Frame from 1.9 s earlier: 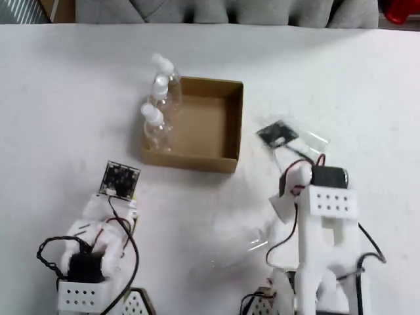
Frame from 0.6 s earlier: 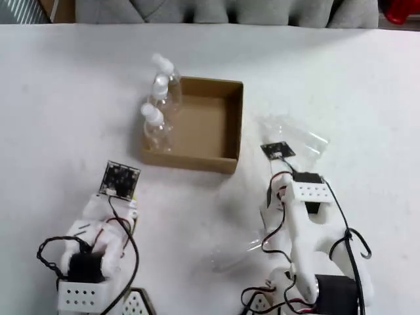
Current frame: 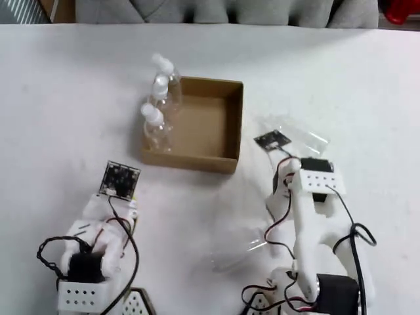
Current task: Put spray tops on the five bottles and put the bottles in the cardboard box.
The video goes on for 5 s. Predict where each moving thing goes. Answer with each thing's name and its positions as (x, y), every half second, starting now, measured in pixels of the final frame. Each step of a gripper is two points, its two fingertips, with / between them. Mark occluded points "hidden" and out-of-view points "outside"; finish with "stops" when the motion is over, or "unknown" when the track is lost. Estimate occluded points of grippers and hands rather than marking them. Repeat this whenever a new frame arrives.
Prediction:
left gripper: (117, 220)/(126, 222) (117, 220)/(127, 222) (118, 220)/(127, 222) (118, 220)/(127, 222) (104, 217)/(113, 218) (100, 217)/(109, 217) (100, 217)/(109, 217) (100, 217)/(109, 217) (100, 217)/(109, 217) (101, 215)/(110, 216) (103, 212)/(112, 214)
right gripper: (273, 215)/(293, 205) (271, 222)/(288, 213) (269, 228)/(283, 220) (281, 214)/(292, 208) (254, 206)/(265, 199) (204, 222)/(211, 211) (194, 230)/(203, 214) (196, 236)/(207, 214) (275, 220)/(293, 209) (303, 213)/(324, 208) (298, 212)/(318, 209)

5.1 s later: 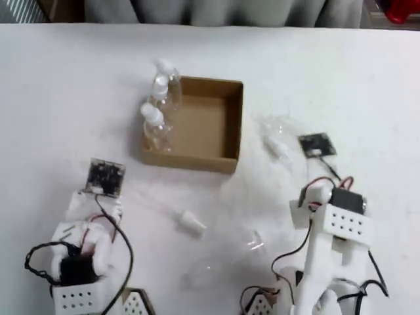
left gripper: (103, 211)/(112, 213) (112, 184)/(120, 190) (138, 195)/(141, 208) (168, 216)/(166, 235) (180, 216)/(174, 240) (187, 212)/(179, 239) (189, 213)/(182, 237) (186, 212)/(183, 230) (157, 207)/(162, 217) (110, 204)/(121, 209) (94, 207)/(105, 211)
right gripper: (297, 211)/(317, 209) (305, 218)/(319, 216) (307, 219)/(319, 218) (307, 219)/(319, 218) (307, 219)/(319, 218) (307, 219)/(319, 218) (307, 219)/(319, 218) (307, 219)/(319, 218) (307, 219)/(319, 218) (306, 217)/(321, 213) (287, 219)/(303, 203)

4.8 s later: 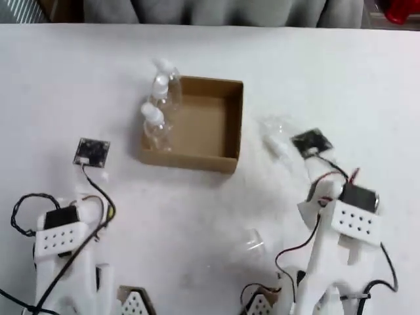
right gripper: (304, 213)/(324, 205) (260, 227)/(270, 199) (227, 276)/(219, 243) (228, 277)/(218, 245) (227, 274)/(220, 247) (251, 227)/(261, 202) (311, 230)/(329, 215) (371, 232)/(398, 227) (375, 227)/(401, 222) (378, 223)/(405, 218) (379, 221)/(405, 218)

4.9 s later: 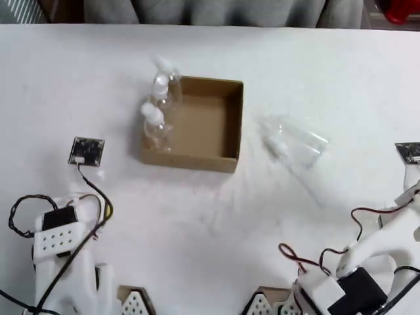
clear plastic bottle: hidden hidden hidden hidden hidden hidden hidden hidden hidden (330, 115) (307, 99)
right gripper: (380, 220)/(406, 218) (374, 222)/(400, 218) (368, 223)/(395, 218) (365, 223)/(391, 218) (366, 222)/(392, 217) (366, 220)/(393, 216) (368, 218)/(394, 214) (371, 211)/(397, 207) (357, 198)/(385, 194) (322, 146)/(354, 143) (289, 102)/(323, 100)

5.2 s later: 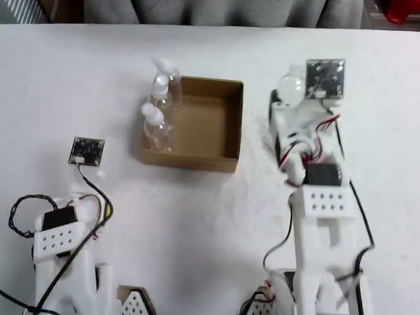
clear plastic bottle: (292, 89) (262, 114) (232, 137) (203, 159) (179, 177) (179, 178) (180, 179) (180, 180) (176, 186) (171, 195) (169, 199)
white spray top with tube: hidden hidden hidden hidden hidden (28, 60) (42, 24) (75, 13) (72, 49) (59, 96) (82, 107)
left gripper: (92, 207)/(103, 209) (92, 207)/(103, 209) (85, 198)/(97, 199) (67, 175)/(81, 174) (33, 134)/(52, 127) (13, 58)/(46, 45) (25, 26)/(58, 6) (50, 8)/(81, 0) (48, 45)/(80, 36) (40, 95)/(73, 81) (66, 105)/(94, 92)
right gripper: (274, 91)/(308, 89) (242, 115)/(278, 108) (212, 139)/(247, 126) (183, 163)/(215, 143) (159, 183)/(188, 158) (159, 184)/(188, 159) (160, 185)/(188, 161) (160, 186)/(188, 161) (156, 194)/(183, 169) (150, 205)/(175, 178) (148, 210)/(173, 182)

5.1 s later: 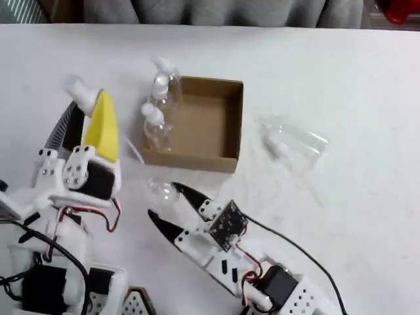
clear plastic bottle: (169, 199) (169, 199) (169, 200) (170, 200) (171, 200) (175, 198) (178, 196) (183, 188) stops
white spray top with tube: (91, 104) (93, 122) (106, 136) (143, 150) (153, 158) (158, 163) (162, 163) (168, 159) stops
left gripper: (76, 101)/(102, 90) (80, 122)/(105, 109) (94, 136)/(119, 126) (131, 150)/(156, 146) (142, 157)/(166, 156) (148, 163)/(172, 161) (152, 164)/(181, 165) (155, 165)/(198, 175) (142, 157)/(187, 164) (107, 136)/(136, 137) (84, 126)/(90, 125)
right gripper: (148, 210)/(173, 182) (148, 209)/(173, 182) (148, 210)/(173, 182) (149, 210)/(173, 182) (150, 210)/(173, 182) (154, 208)/(179, 180) (157, 204)/(183, 178) (161, 193)/(188, 169) stops

